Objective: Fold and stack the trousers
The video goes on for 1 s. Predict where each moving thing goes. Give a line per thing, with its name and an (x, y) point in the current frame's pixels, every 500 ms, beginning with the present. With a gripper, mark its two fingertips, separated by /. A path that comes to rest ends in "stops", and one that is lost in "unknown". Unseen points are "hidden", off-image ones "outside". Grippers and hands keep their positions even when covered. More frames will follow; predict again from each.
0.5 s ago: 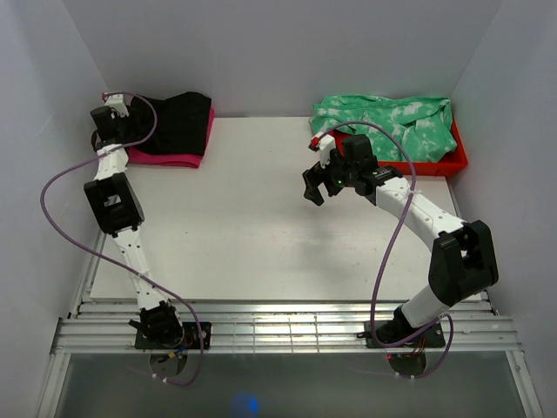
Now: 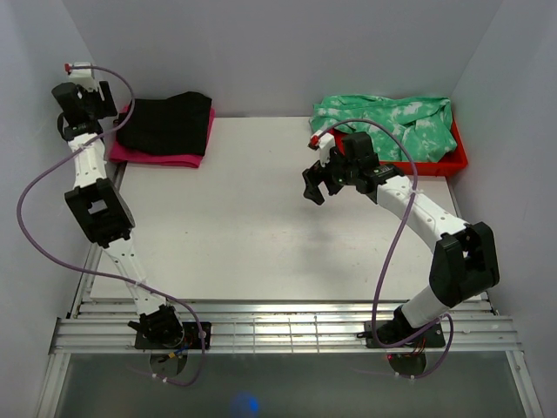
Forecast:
robot's left gripper: (87, 101)/(111, 100) (159, 145)/(181, 147) (184, 184)/(206, 189)
robot's right gripper: (305, 194)/(323, 176) (318, 204)/(335, 187) (358, 224)/(381, 212)

